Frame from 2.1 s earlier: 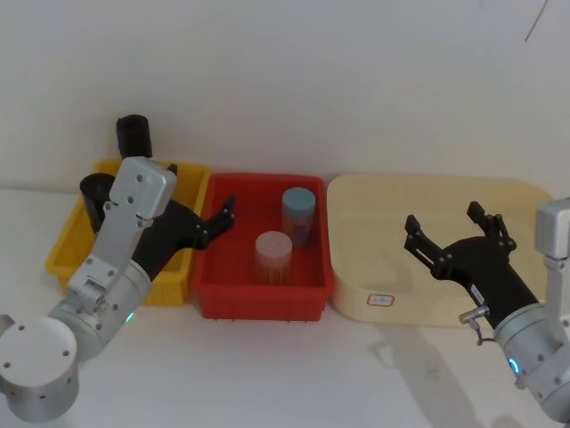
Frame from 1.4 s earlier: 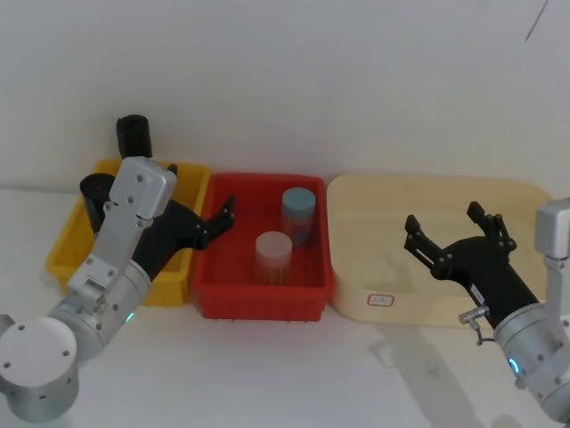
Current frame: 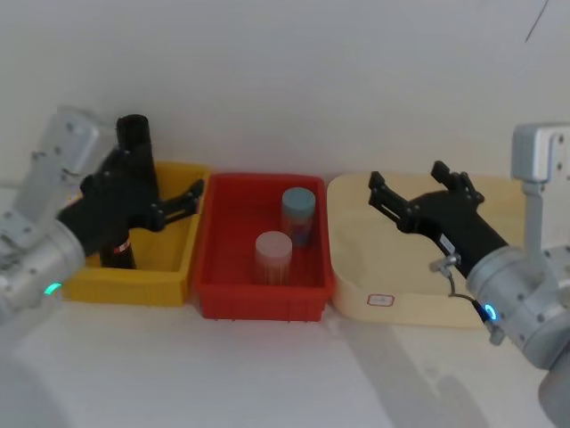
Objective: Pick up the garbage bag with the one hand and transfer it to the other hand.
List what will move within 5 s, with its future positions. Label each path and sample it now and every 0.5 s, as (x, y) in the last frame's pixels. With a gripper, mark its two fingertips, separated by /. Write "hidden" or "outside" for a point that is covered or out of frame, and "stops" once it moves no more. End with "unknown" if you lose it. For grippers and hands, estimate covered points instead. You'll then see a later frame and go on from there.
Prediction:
robot's left gripper: (152, 144)/(206, 182) (72, 148)/(127, 183) (27, 178)/(82, 206) (13, 184)/(68, 202) (45, 179)/(95, 196) (74, 173)/(121, 192) (72, 170)/(119, 188) (89, 186)/(133, 201) (92, 200)/(136, 215) (105, 202)/(147, 220) (112, 205)/(154, 225)
robot's right gripper: (374, 174)/(434, 162) (340, 164)/(400, 152) (310, 172)/(368, 158) (293, 174)/(349, 161) (279, 177)/(335, 163) (272, 176)/(327, 162) (269, 174)/(323, 160) (271, 176)/(325, 164) (273, 182)/(326, 170) (280, 189)/(332, 180) (287, 197)/(338, 189)

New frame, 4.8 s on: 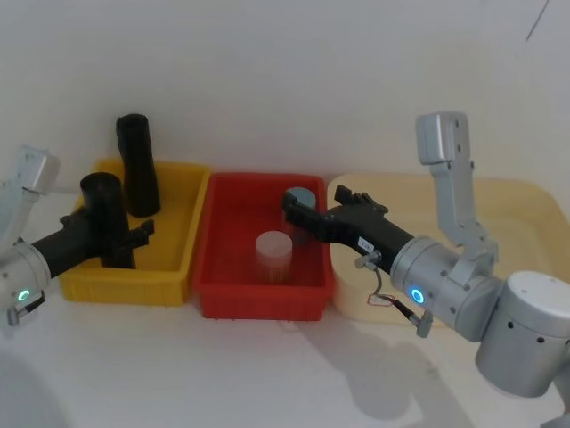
toothpick jar with pink lid: (273, 259) (273, 259) (273, 259) (273, 259) (273, 259) (273, 259) (273, 259) (273, 259) (275, 251) (277, 239) (301, 219)
robot's left gripper: (113, 203)/(155, 223) (108, 208)/(151, 228) (109, 212)/(143, 228) (114, 216)/(136, 226) stops
robot's right gripper: (285, 194)/(336, 186) (288, 200)/(339, 192) (288, 200)/(340, 191) (277, 208)/(327, 196) (257, 226)/(304, 211) (247, 235)/(292, 216) (244, 244)/(288, 224) (244, 249)/(287, 228) (251, 246)/(280, 233) (251, 242)/(280, 228) (269, 189)/(300, 175)

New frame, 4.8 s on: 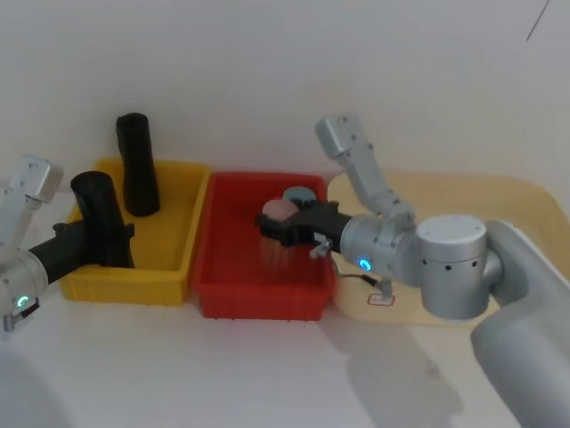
black garbage bag roll with red label: (103, 219) (103, 219) (103, 219) (103, 219) (103, 219) (119, 184) (144, 127) (213, 98) (278, 121) (298, 144) (306, 165)
toothpick jar with pink lid: (279, 233) (333, 198) (388, 164) (389, 184) (377, 218) (377, 233) (386, 235) stops
robot's left gripper: (115, 217)/(134, 225) (115, 217)/(134, 225) (115, 217)/(134, 225) (115, 217)/(134, 225) (115, 217)/(134, 225) (122, 188)/(141, 197) (162, 114)/(181, 126) (231, 84)/(247, 98) (303, 114)/(316, 128) (322, 150)/(333, 165) (323, 161)/(334, 176)
robot's right gripper: (257, 217)/(287, 203) (297, 153)/(331, 139) (371, 133)/(408, 121) (387, 180)/(422, 173) (376, 205)/(425, 197) (374, 211)/(424, 203) (374, 211)/(424, 204) (355, 195)/(406, 181) (328, 178)/(382, 156) (328, 179)/(379, 160) (304, 158)/(352, 140)

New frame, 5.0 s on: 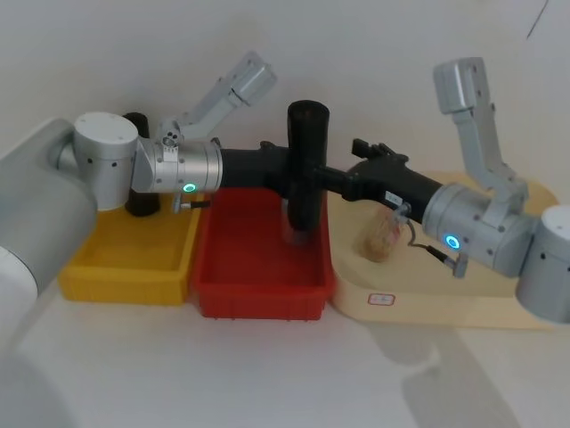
black garbage bag roll with red label: (306, 165) (308, 169) (308, 171) (307, 172) (305, 174) (303, 174) (302, 174) (301, 174) (303, 173) (312, 166) (359, 159)
robot's left gripper: (323, 161)/(334, 176) (325, 165)/(336, 180) (326, 166)/(337, 181) (324, 167)/(335, 183) (322, 168)/(334, 184) (320, 169)/(331, 184) (318, 168)/(330, 184) (318, 168)/(330, 184) (317, 166)/(332, 186) (311, 159)/(336, 194) (310, 159)/(337, 195)
robot's right gripper: (304, 158)/(352, 140) (282, 146)/(328, 127) (274, 138)/(319, 118) (273, 135)/(318, 116) (274, 136)/(319, 115) (264, 138)/(309, 117) (266, 134)/(299, 118) (269, 132)/(294, 119) (269, 131)/(293, 119) (278, 124)/(303, 112) (328, 103)/(355, 92)

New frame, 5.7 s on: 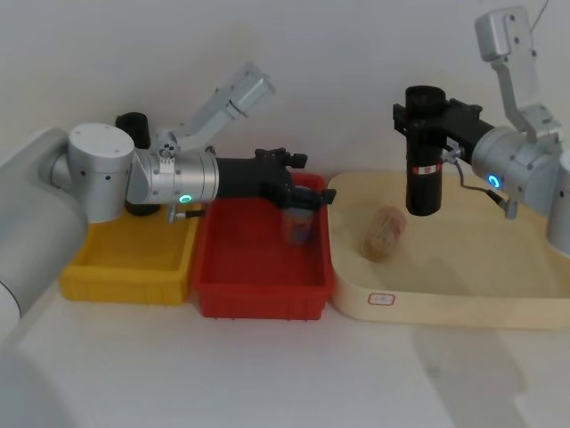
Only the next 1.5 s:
black garbage bag roll with red label: (425, 150) (419, 193) (416, 220) (417, 221)
robot's right gripper: (396, 105)/(425, 97) (397, 113)/(442, 100) (397, 116)/(448, 101) unknown

